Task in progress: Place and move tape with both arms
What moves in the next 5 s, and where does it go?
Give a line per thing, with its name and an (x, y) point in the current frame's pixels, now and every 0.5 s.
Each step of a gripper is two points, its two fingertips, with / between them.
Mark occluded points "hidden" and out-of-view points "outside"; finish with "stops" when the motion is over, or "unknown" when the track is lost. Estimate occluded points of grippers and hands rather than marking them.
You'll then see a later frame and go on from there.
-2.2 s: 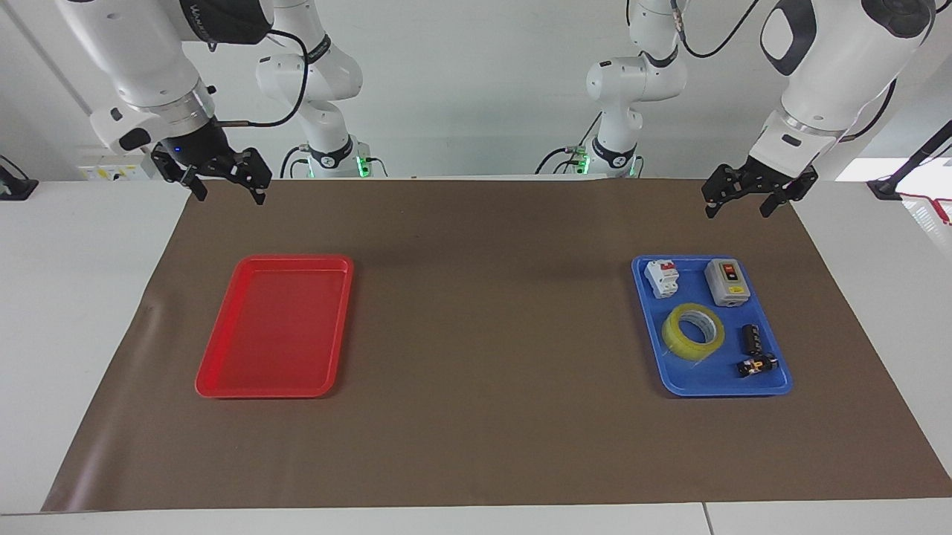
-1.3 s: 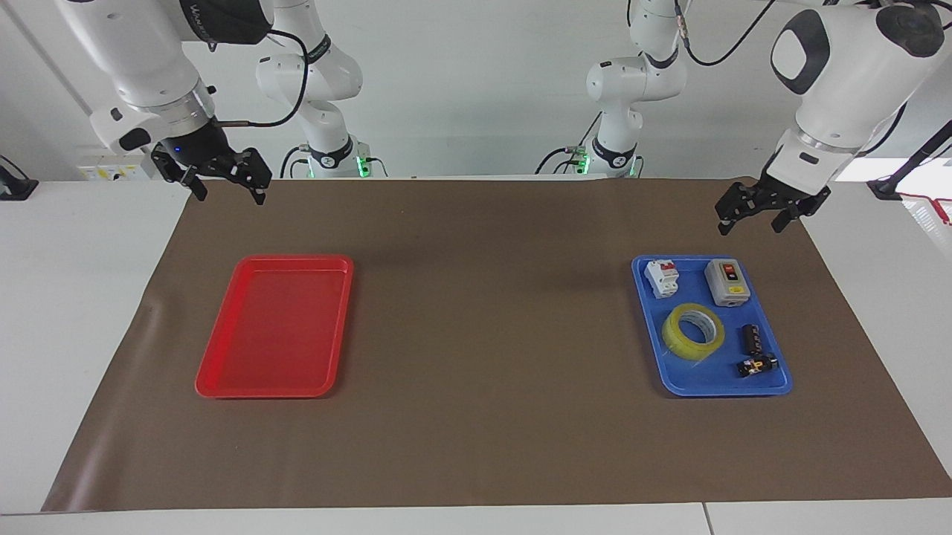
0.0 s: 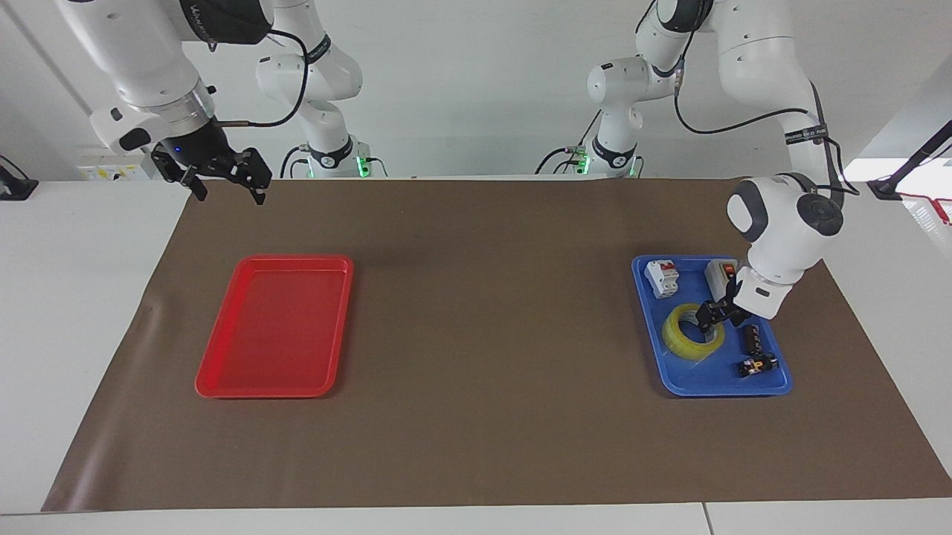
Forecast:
yellow tape roll: (693, 331) (693, 331) (612, 320) (524, 317) (476, 318) stops
robot's left gripper: (704, 328)/(734, 322) (710, 327)/(719, 325) (656, 311)/(665, 307) (515, 305)/(524, 302) (491, 310)/(499, 306) (531, 311)/(566, 292) (691, 255)/(735, 242) (705, 220)/(751, 211) (717, 209)/(764, 204) stops
robot's right gripper: (205, 196)/(259, 200) (205, 196)/(259, 200) (205, 196)/(259, 200) (205, 196)/(259, 200) (205, 196)/(259, 200) (208, 198)/(262, 200) (280, 240)/(332, 234) (406, 290)/(449, 282) (431, 322)/(471, 314) (435, 333)/(473, 323) (445, 335)/(459, 331)

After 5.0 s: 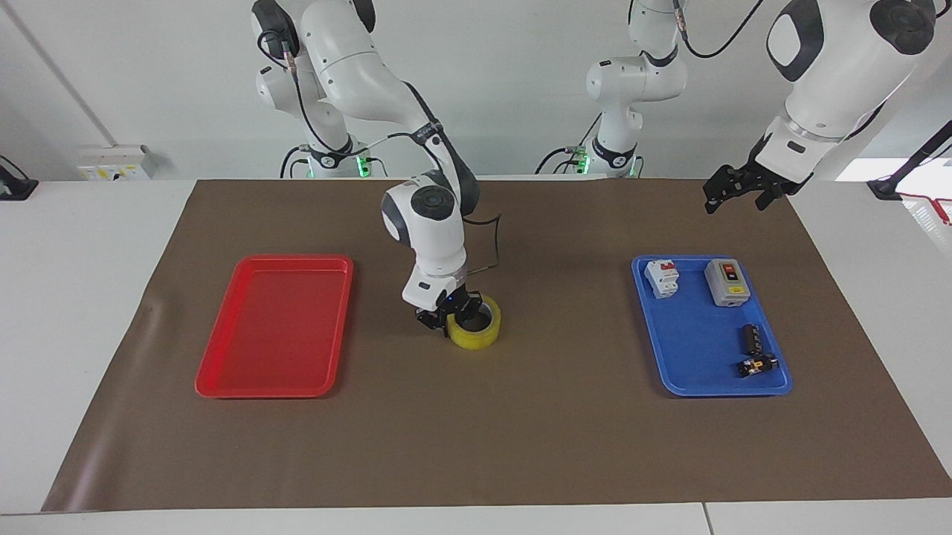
yellow tape roll: (473, 321) (409, 307) (292, 298) (284, 310) stops
robot's right gripper: (445, 335)/(459, 331) (380, 317)/(390, 315) (247, 312)/(257, 309) (260, 325)/(270, 321) (261, 325)/(271, 322) (259, 325)/(271, 321) (221, 284)/(269, 279) (192, 189)/(246, 194) (190, 197)/(243, 203) (193, 184)/(247, 189) (188, 188)/(244, 192)

